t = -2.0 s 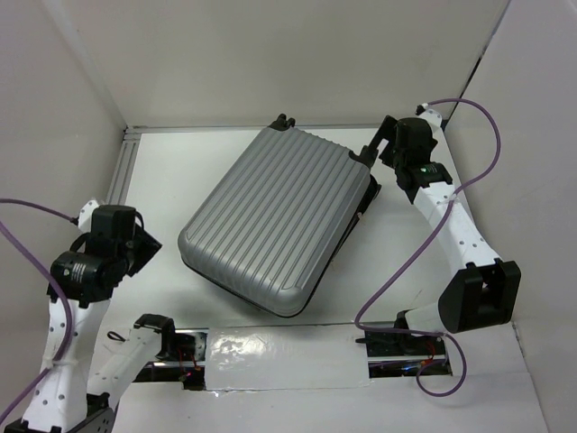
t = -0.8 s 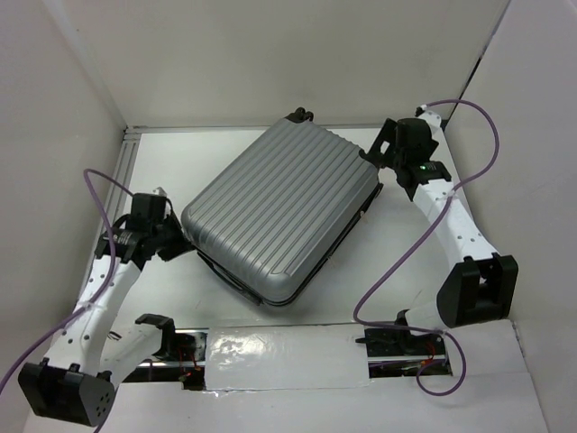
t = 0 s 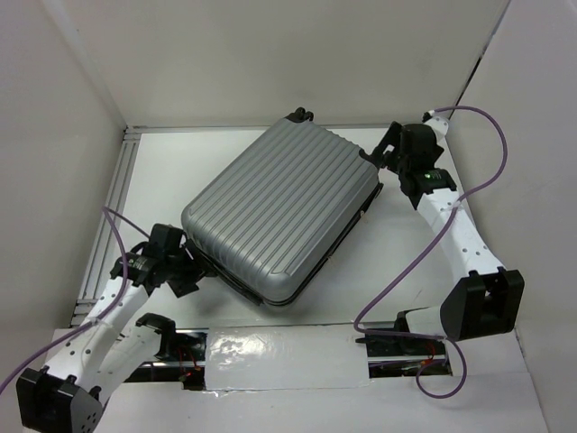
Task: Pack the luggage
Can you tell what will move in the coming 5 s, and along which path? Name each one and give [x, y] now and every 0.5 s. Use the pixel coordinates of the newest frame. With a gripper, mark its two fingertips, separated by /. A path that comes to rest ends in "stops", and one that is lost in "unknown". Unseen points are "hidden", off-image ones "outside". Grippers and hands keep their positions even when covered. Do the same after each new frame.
silver ribbed suitcase: [281, 209] [282, 209] [284, 208] [289, 195] [293, 174] [283, 169] [280, 168] [279, 167] [279, 166] [284, 159] [286, 150]
robot's left gripper: [199, 287]/[216, 273] [204, 284]/[220, 271] [214, 281]/[224, 272] [219, 257]/[220, 257] [214, 210]/[215, 209] [201, 201]/[201, 200] [200, 199]/[201, 199] [198, 198]/[199, 198] [198, 198]/[199, 197] [202, 191]/[203, 191] [203, 177]/[204, 176]
robot's right gripper: [382, 149]/[409, 164] [381, 154]/[408, 169] [379, 158]/[407, 173] [382, 170]/[409, 186] [372, 201]/[400, 209] [336, 210]/[355, 209] [333, 204]/[345, 202] [344, 199]/[344, 199] [371, 187]/[372, 187] [383, 168]/[383, 168] [379, 157]/[379, 157]

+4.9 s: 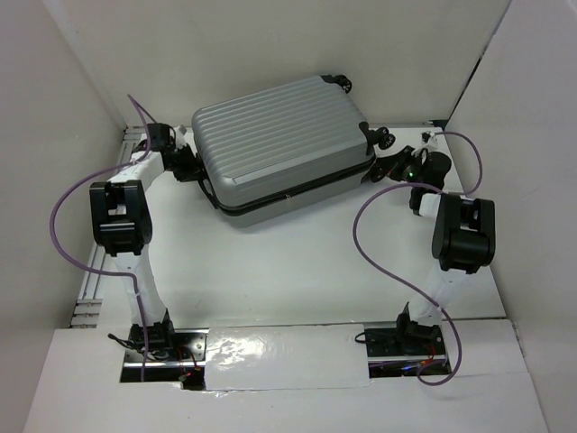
silver ribbed suitcase: [286, 151] [284, 148] [283, 145] [282, 152] [280, 171] [283, 176] [285, 169] [286, 162] [288, 168] [280, 183] [262, 191]
robot's left gripper: [203, 177]/[204, 177] [202, 172]/[203, 171] [201, 170]/[202, 169] [200, 165]/[200, 165] [202, 166]/[203, 166] [210, 162]/[211, 162] [212, 159]/[213, 159] [195, 153]/[214, 154] [173, 140]/[194, 132] [162, 113]/[187, 101] [194, 166]/[224, 157]
robot's right gripper: [380, 159]/[380, 159] [369, 140]/[369, 140] [354, 117]/[354, 117] [352, 123]/[352, 123] [365, 170]/[365, 170] [378, 175]/[378, 175] [380, 159]/[380, 159] [378, 150]/[378, 150] [382, 164]/[382, 164] [372, 191]/[372, 191] [344, 222]/[344, 222]

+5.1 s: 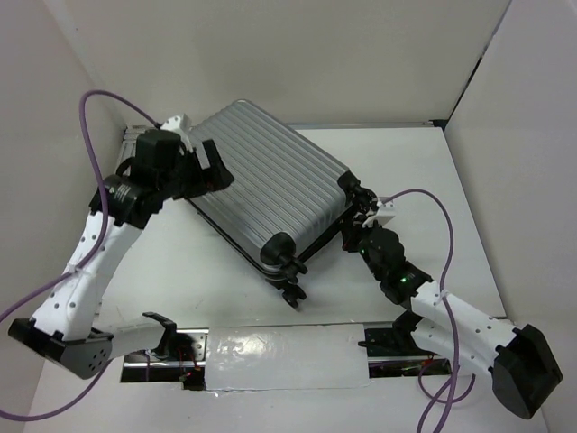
robot's left gripper: [201, 184]/[231, 176] [245, 239]/[279, 241] [248, 246]/[285, 247] [227, 275]/[263, 274] [224, 283]/[259, 280] [243, 283]/[279, 278] [250, 290]/[282, 274] [254, 289]/[277, 274] stops
robot's right gripper: [341, 224]/[341, 224] [333, 234]/[333, 234] [322, 264]/[347, 261] [314, 249]/[332, 242] [325, 245]/[338, 244] [326, 245]/[344, 242] [324, 247]/[347, 243] [322, 251]/[345, 245] [323, 249]/[339, 245] [329, 239]/[329, 239] [344, 231]/[344, 231]

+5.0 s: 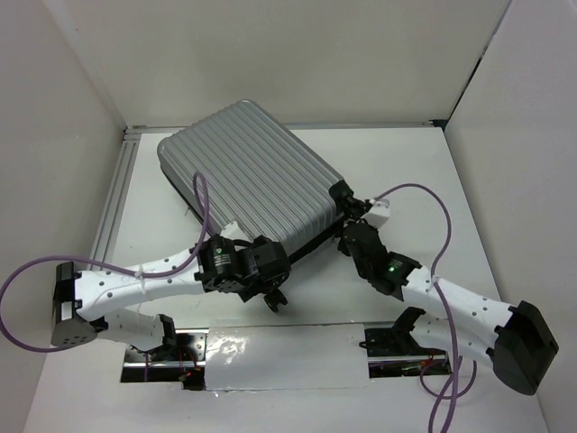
silver ribbed suitcase: [252, 192] [251, 190] [248, 187] [239, 180] [256, 168] [255, 177] [245, 189] [244, 196] stops
robot's left gripper: [258, 288]/[280, 272] [259, 289]/[277, 270] [257, 285]/[274, 266] [255, 280]/[275, 265] [214, 313]/[214, 313] [221, 284]/[256, 277] [268, 248]/[302, 247] [303, 251]/[335, 254] [315, 245]/[348, 247] [313, 251]/[329, 248] [307, 253]/[323, 250]
robot's right gripper: [346, 230]/[346, 230] [357, 215]/[357, 215] [352, 205]/[352, 205] [344, 184]/[344, 184] [363, 147]/[363, 147] [353, 179]/[353, 179] [336, 222]/[336, 222] [334, 227]/[334, 227] [335, 228]/[335, 228] [334, 231]/[334, 231] [334, 222]/[334, 222]

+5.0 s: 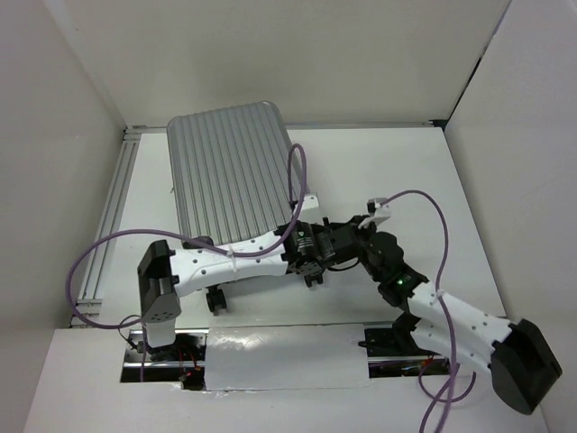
silver ribbed suitcase: [240, 197] [221, 200] [219, 201] [218, 201] [217, 199] [218, 198] [222, 197] [239, 190] [262, 196] [272, 182] [267, 181]
robot's left gripper: [307, 253]/[323, 250] [266, 268]/[283, 268] [262, 269]/[279, 270] [262, 269]/[279, 271] [260, 268]/[277, 269] [263, 267]/[279, 268] [265, 271]/[281, 272] [264, 275]/[280, 275] [247, 290]/[265, 285] [190, 251]/[206, 234] [147, 214]/[163, 192]
robot's right gripper: [334, 222]/[334, 222] [337, 196]/[337, 196] [293, 257]/[304, 243] [279, 266]/[289, 249] [280, 258]/[280, 258] [291, 241]/[291, 241] [298, 184]/[298, 184] [323, 136]/[323, 136] [357, 160]/[357, 160] [372, 199]/[372, 199] [346, 235]/[346, 235]

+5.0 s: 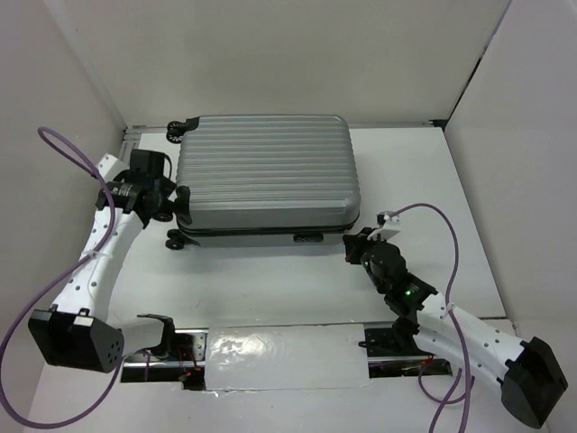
silver ribbed suitcase: [266, 181] [266, 181] [266, 181] [266, 180] [264, 175] [262, 168] [251, 168] [249, 167] [246, 165] stops
robot's left gripper: [146, 215]/[163, 190] [145, 215]/[160, 185] [167, 219]/[176, 197] [167, 212]/[171, 194] [164, 197]/[170, 182] [157, 182]/[165, 168] [138, 178]/[148, 165] [132, 171]/[143, 159] [129, 165]/[141, 153] stops
robot's right gripper: [345, 236]/[345, 236] [340, 237]/[340, 237] [342, 237]/[342, 237] [352, 234]/[352, 234] [364, 209]/[364, 209] [366, 165]/[366, 165] [374, 135]/[374, 135] [347, 171]/[357, 167] [333, 194]/[343, 188] [330, 197]/[340, 191] [328, 193]/[340, 185]

